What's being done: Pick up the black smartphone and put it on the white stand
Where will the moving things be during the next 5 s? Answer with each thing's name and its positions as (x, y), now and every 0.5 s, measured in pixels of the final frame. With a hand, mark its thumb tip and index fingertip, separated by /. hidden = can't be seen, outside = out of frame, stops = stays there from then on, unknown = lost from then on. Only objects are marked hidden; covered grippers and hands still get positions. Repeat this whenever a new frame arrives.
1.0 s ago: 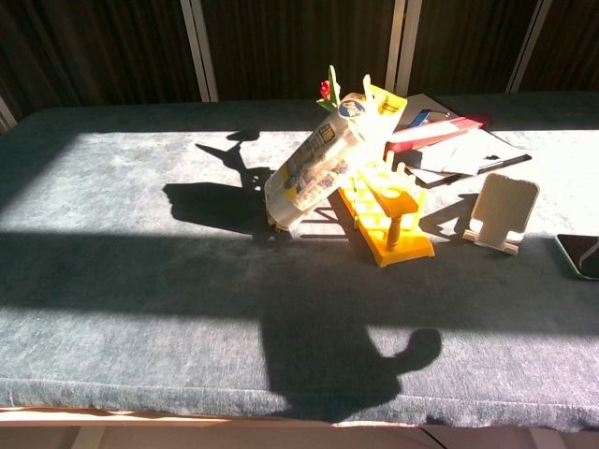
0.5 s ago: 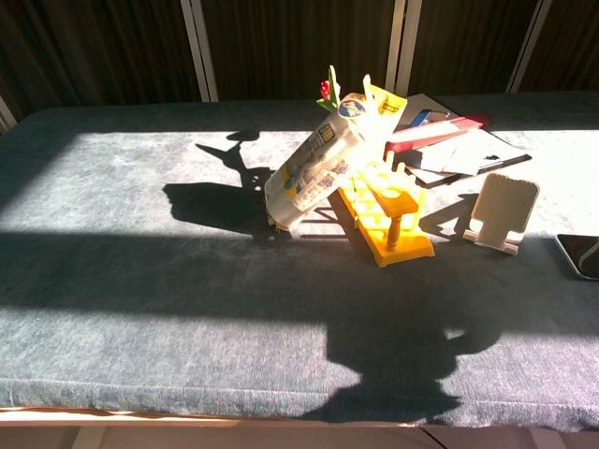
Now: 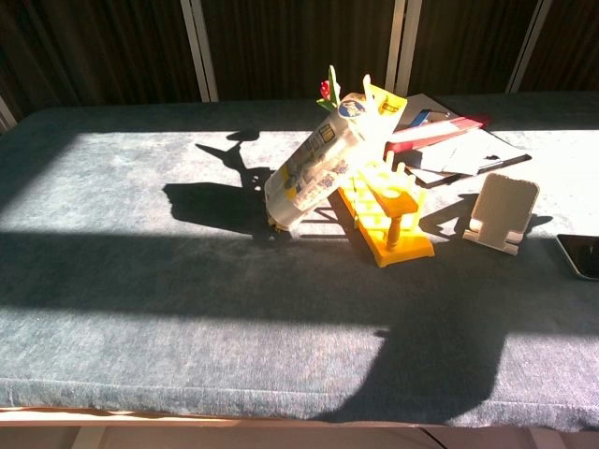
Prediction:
black smartphone: (595, 257) (595, 257) (595, 257) (595, 256) (595, 255) (595, 255) (597, 258) (597, 256) (597, 249) (597, 220) (588, 168)

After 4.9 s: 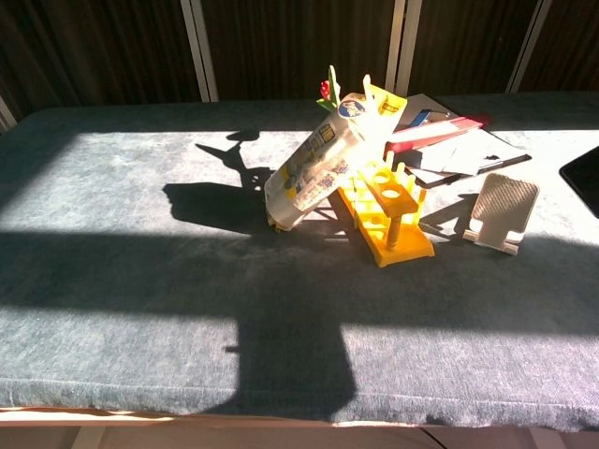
black smartphone: (597, 180) (547, 123) (532, 146) (527, 163) (519, 178) (517, 184) (518, 186) (519, 187) (524, 185) stops
five-fingered robot hand: outside (541, 94)/(490, 63) (524, 122)/(473, 98) (520, 138)/(472, 117) (513, 152)/(467, 130) (511, 157)/(465, 137) (513, 159)/(467, 138) (516, 160)/(470, 139) (523, 159)/(469, 138) (530, 157)/(463, 136) (537, 150)/(451, 122)

